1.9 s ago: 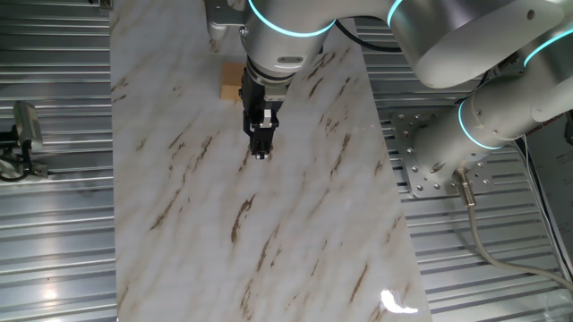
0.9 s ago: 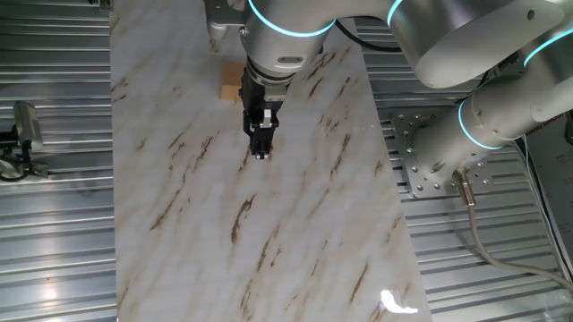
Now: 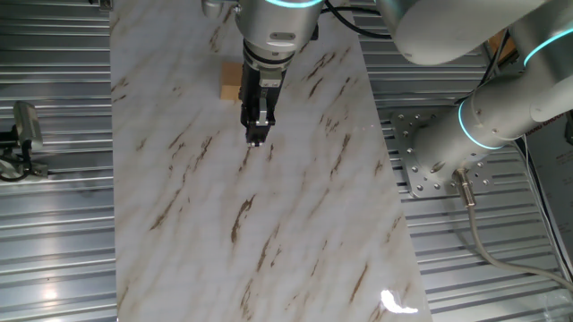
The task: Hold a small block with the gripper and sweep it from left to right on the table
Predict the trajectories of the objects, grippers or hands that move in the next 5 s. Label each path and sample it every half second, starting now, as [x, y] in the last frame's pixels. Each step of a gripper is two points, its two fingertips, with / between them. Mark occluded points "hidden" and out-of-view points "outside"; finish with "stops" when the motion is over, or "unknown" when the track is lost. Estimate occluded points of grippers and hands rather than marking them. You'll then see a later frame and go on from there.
gripper: [252, 142]/[249, 115] [251, 133]/[250, 126] [250, 130]/[250, 130] [250, 127]/[250, 127] [249, 121]/[249, 121] [249, 114]/[249, 114] [249, 104]/[249, 104] [249, 93]/[249, 93] stops

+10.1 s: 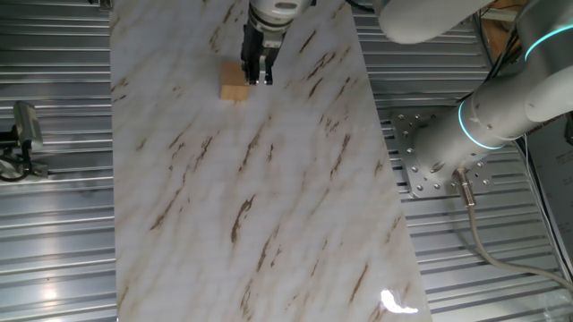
gripper: [249, 82]/[249, 82] [244, 70]/[244, 70] [241, 63]/[241, 63] [238, 61]/[238, 61] [236, 60]/[236, 60] [233, 61]/[232, 57] [232, 68]/[228, 50] [232, 77]/[226, 47] stops

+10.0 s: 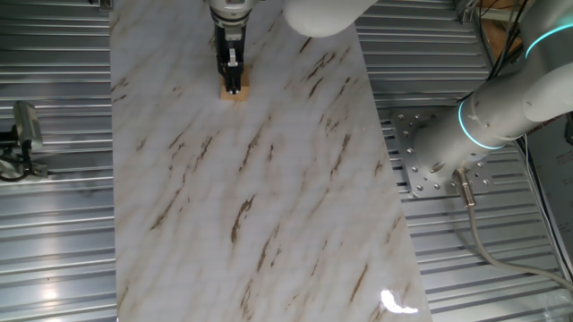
small wooden block: [235, 80] [235, 80] [235, 80] [235, 80] [235, 80] [235, 80] [235, 82] [235, 84] [234, 87] [234, 91] [234, 98]
gripper: [231, 92]/[225, 54] [233, 93]/[224, 56] [231, 92]/[224, 63] [231, 92]/[225, 63] [230, 90]/[226, 68] [230, 91]/[227, 68] [229, 93]/[226, 71] [228, 95]/[225, 73] [227, 99]/[225, 77] [227, 104]/[225, 81] [225, 111]/[225, 89]

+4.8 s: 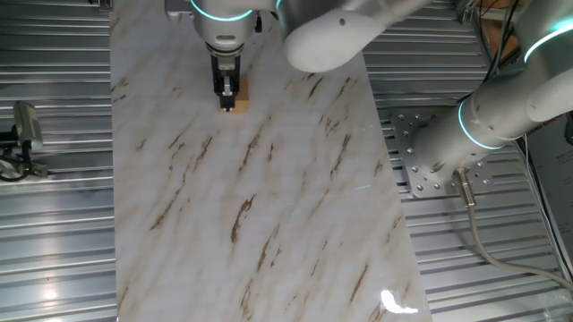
small wooden block: [234, 94] [234, 104] [233, 111] [233, 117] [234, 123] [236, 128] [237, 132] [238, 136] [240, 141] stops
gripper: [226, 106]/[225, 84] [226, 113]/[226, 91] [225, 122]/[227, 99] [224, 127]/[227, 105] [225, 131]/[227, 108] [225, 137]/[228, 115] [226, 142]/[230, 119] [228, 144]/[231, 122] [229, 149]/[232, 126] stops

